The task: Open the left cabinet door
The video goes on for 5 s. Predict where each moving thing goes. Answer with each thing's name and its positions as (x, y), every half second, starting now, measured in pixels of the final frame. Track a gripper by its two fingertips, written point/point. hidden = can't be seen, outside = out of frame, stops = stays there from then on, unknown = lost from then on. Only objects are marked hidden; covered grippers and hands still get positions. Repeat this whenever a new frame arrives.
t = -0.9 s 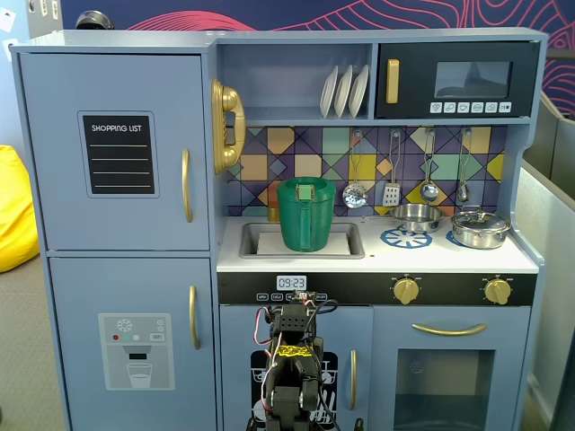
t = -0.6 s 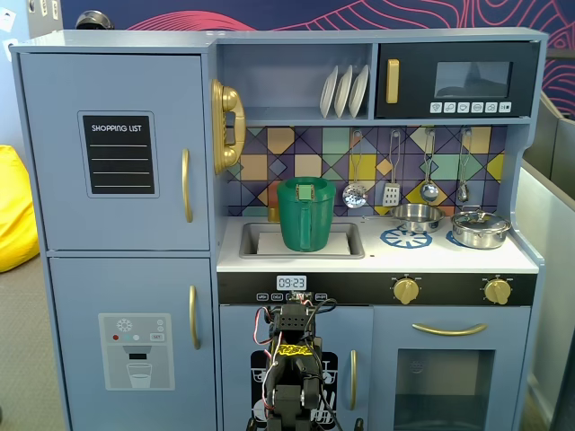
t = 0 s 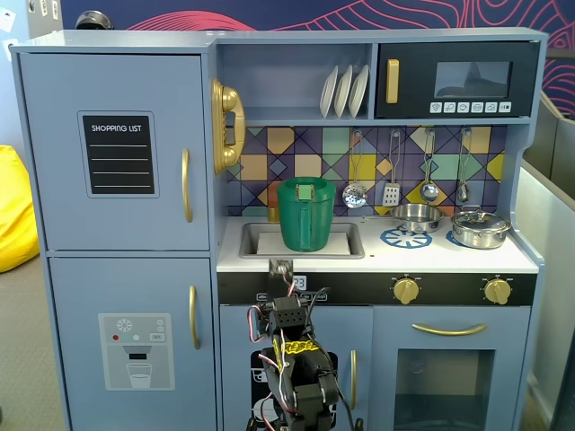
blue cabinet door with shopping list: (119, 154) (119, 154) (119, 154) (117, 156) (114, 158) (108, 162) (100, 165) (92, 167) (85, 170) stops
gripper: (278, 334)/(278, 334) (218, 237)/(211, 239) (200, 197)/(188, 202) (179, 190)/(168, 195) (132, 209)/(126, 216) (163, 204)/(158, 210) (231, 193)/(227, 196) (195, 209)/(194, 210) (132, 225)/(131, 227) (250, 229)/(248, 230) (312, 325)/(310, 325)

